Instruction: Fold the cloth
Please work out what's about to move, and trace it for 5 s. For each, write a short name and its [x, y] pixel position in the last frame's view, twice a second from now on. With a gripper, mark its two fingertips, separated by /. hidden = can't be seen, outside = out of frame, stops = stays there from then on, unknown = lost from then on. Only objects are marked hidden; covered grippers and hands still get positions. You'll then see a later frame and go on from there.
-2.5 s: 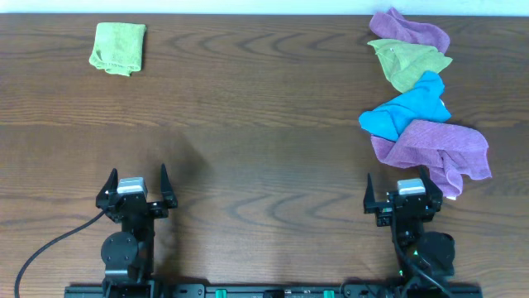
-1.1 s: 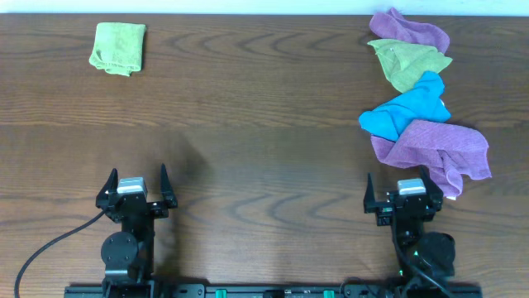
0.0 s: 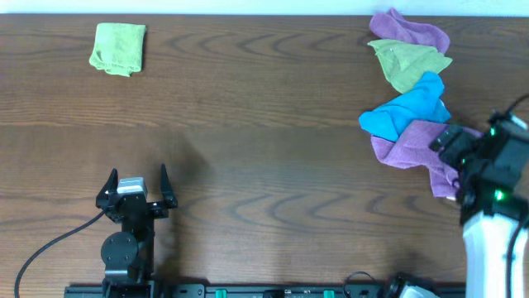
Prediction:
purple cloth: [435, 151] [435, 151] [435, 151] [433, 151] [432, 151] [427, 147] [406, 124] [329, 89] [251, 54] [271, 107] [271, 107]
robot's right gripper: [444, 127]/[482, 152] [415, 147]/[449, 171] [448, 168]/[473, 189] [449, 165]/[467, 180] [438, 161]/[456, 176] [438, 157]/[438, 157] [458, 109]/[458, 109] [356, 94]/[356, 94] [251, 20]/[251, 20] [305, 89]/[347, 90] [291, 145]/[315, 137]

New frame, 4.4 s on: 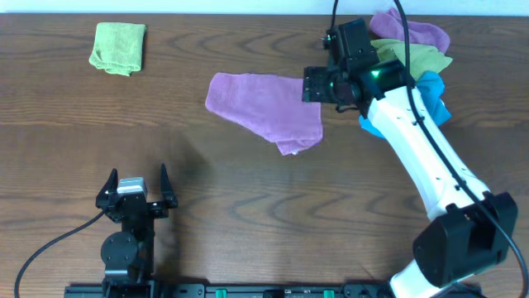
purple cloth: [271, 107] [271, 107] [271, 107] [271, 107] [271, 107] [271, 107] [271, 107] [271, 107] [262, 113] [243, 134] [240, 161]
robot's right gripper: [303, 87]/[341, 89] [297, 130]/[325, 124] [274, 173]/[295, 150] [281, 162]/[291, 148] [278, 168]/[288, 155] [281, 157]/[291, 144] [281, 154]/[290, 142] [284, 150]/[284, 150] [259, 153]/[259, 153] [235, 175]/[235, 175] [260, 159]/[265, 151]

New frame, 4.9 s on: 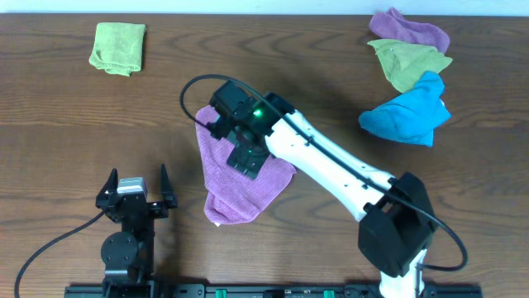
purple cloth: [240, 161] [240, 161] [249, 161] [267, 164] [290, 168] [290, 168] [290, 168] [290, 167] [296, 154] [302, 142] [302, 142]
robot's right gripper: [247, 166]/[262, 143] [277, 178]/[277, 178] [285, 183]/[285, 183] [323, 185]/[323, 185] [328, 171]/[330, 171] [289, 136]/[289, 136] [277, 119]/[277, 119] [276, 122]/[276, 122] [313, 101]/[313, 101] [291, 91]/[323, 82] [329, 150]/[351, 143]

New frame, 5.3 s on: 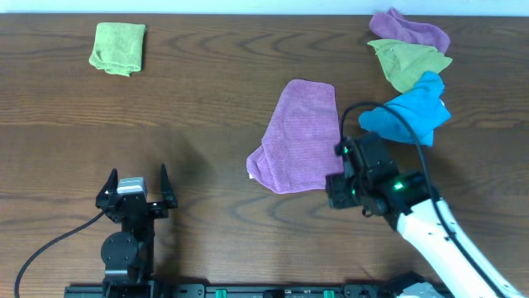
purple cloth: [302, 142] [302, 142] [302, 142] [301, 139] [305, 122] [343, 100] [345, 96] [346, 91] [316, 114] [277, 144] [277, 144]
robot's right gripper: [327, 191]/[350, 187] [323, 191]/[343, 194] [323, 181]/[341, 187] [332, 182]/[332, 183] [326, 82]/[326, 82] [367, 68]/[367, 68] [386, 23]/[386, 23] [367, 40]/[367, 40] [313, 62]/[313, 62] [279, 135]/[311, 117] [300, 143]/[326, 139]

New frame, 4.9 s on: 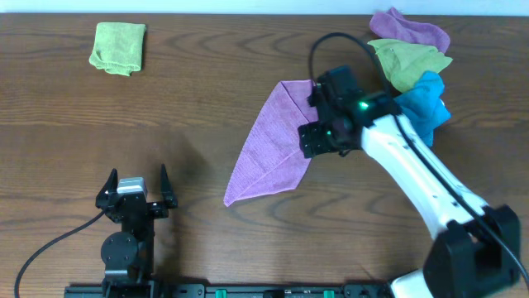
purple cloth: [277, 144] [277, 144] [277, 144] [277, 144] [277, 144] [275, 143] [263, 140] [258, 139] stops
robot's left gripper: [117, 171]/[162, 166] [117, 171]/[162, 166] [117, 171]/[162, 166] [117, 171]/[162, 166] [117, 171]/[162, 166] [117, 171]/[162, 166] [117, 171]/[162, 166] [117, 171]/[162, 166] [136, 171]/[171, 164] [162, 165]/[191, 168] [161, 133]/[200, 134]
robot's right gripper: [301, 146]/[331, 141] [299, 138]/[317, 137] [304, 133]/[319, 133] [304, 133]/[316, 133] [309, 132]/[309, 132] [253, 90]/[253, 90] [248, 116]/[276, 112] [305, 130]/[337, 120] [373, 219]/[420, 206] [381, 219]/[435, 209] [367, 188]/[422, 178]

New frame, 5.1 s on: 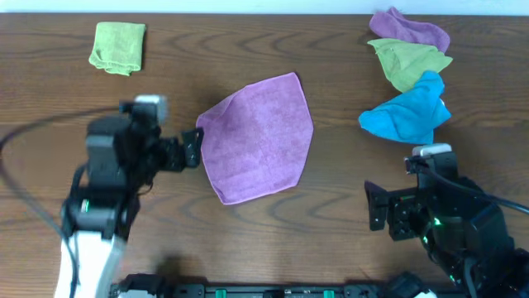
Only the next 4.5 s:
purple cloth: [258, 139] [258, 139] [258, 139] [257, 139] [255, 137] [254, 137] [250, 135] [250, 135] [250, 135] [242, 129]
robot's left gripper: [163, 124]/[204, 127] [202, 126]/[203, 126] [222, 128]/[223, 128] [216, 107]/[216, 107] [206, 106]/[207, 106] [198, 103]/[199, 103] [177, 96]/[177, 96] [195, 83]/[196, 83] [203, 104]/[203, 104] [196, 98]/[197, 98]
robot's right gripper: [366, 183]/[422, 174] [373, 167]/[429, 163] [365, 160]/[420, 157] [363, 161]/[417, 157] [340, 146]/[382, 141] [303, 139]/[338, 132] [287, 137]/[319, 130] [299, 137]/[331, 132] [298, 137]/[331, 132] [292, 135]/[324, 132]

